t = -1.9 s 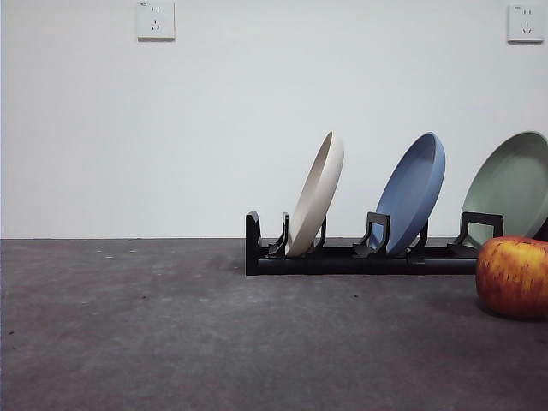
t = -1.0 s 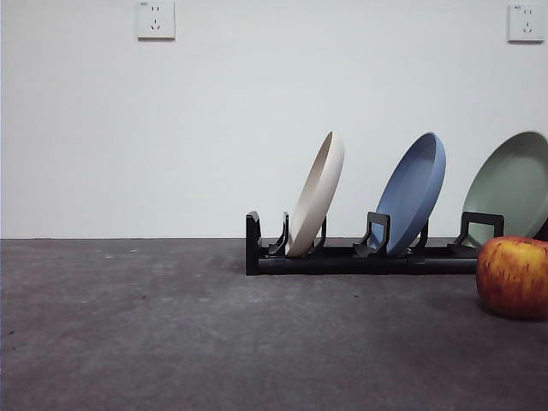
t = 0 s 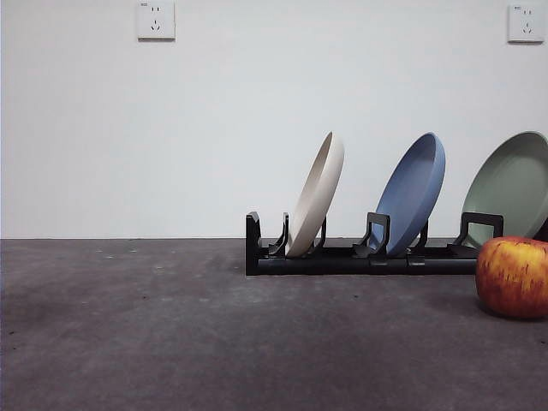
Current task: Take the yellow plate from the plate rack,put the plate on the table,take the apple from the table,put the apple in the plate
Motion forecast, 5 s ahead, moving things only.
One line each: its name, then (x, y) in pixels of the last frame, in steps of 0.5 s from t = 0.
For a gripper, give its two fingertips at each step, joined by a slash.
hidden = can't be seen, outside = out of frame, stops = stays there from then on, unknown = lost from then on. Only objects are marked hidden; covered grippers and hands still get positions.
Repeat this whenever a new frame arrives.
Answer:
left gripper: outside outside outside outside outside outside outside outside (187, 38)/(224, 0) (256, 78)/(297, 25) (297, 128)/(340, 84)

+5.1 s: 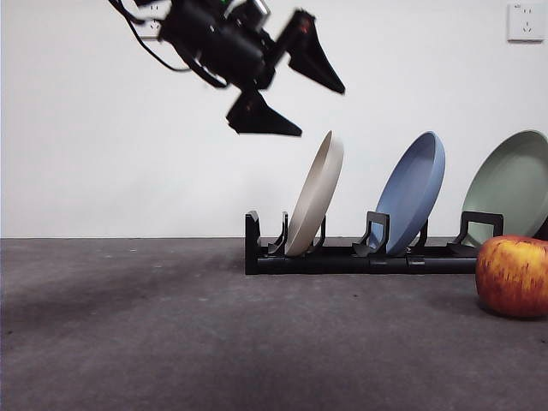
pale yellow plate: (315, 194) (315, 194) (315, 194) (314, 186) (279, 95) (268, 91) (268, 118) (256, 193) (268, 265) (266, 301) (266, 316)
left gripper: (301, 134)/(344, 92) (310, 175)/(356, 146) (331, 166)/(346, 159) (332, 150)/(339, 148) (295, 52)/(302, 50) (287, 52)/(292, 54) (287, 85)/(291, 91) (273, 176)/(276, 183) (273, 272)/(276, 283) (267, 320)/(270, 338) (270, 332)/(288, 389)

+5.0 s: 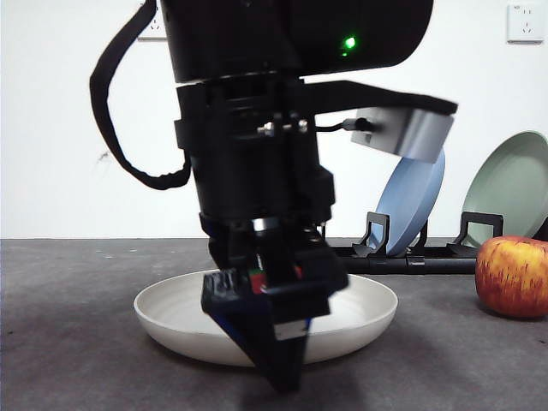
red and yellow apple: (518, 277) (518, 277) (518, 277) (518, 277) (518, 277) (518, 277) (518, 277) (518, 277) (518, 277) (516, 277) (505, 250)
left gripper: (270, 332)/(289, 391) (277, 323)/(310, 393) (326, 169)/(378, 178) (272, 21)/(330, 0) outside outside outside outside outside outside outside
right gripper: outside outside outside outside outside outside outside (485, 174)/(546, 181) (484, 247)/(546, 247) (487, 279)/(546, 275) (479, 257)/(541, 253)

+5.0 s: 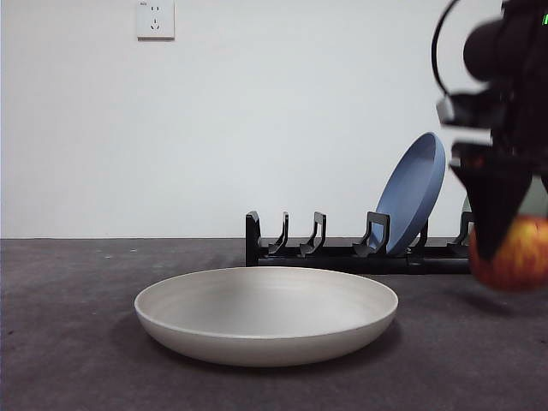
red and yellow apple: (512, 253) (346, 188) (290, 271) (288, 288) (286, 288) stops
right gripper: (485, 260)/(546, 255) (314, 186)/(386, 195) (255, 278)/(332, 278) (253, 300)/(330, 295) (250, 294)/(328, 290) (240, 222)/(333, 233) (292, 50)/(384, 96) outside outside outside outside

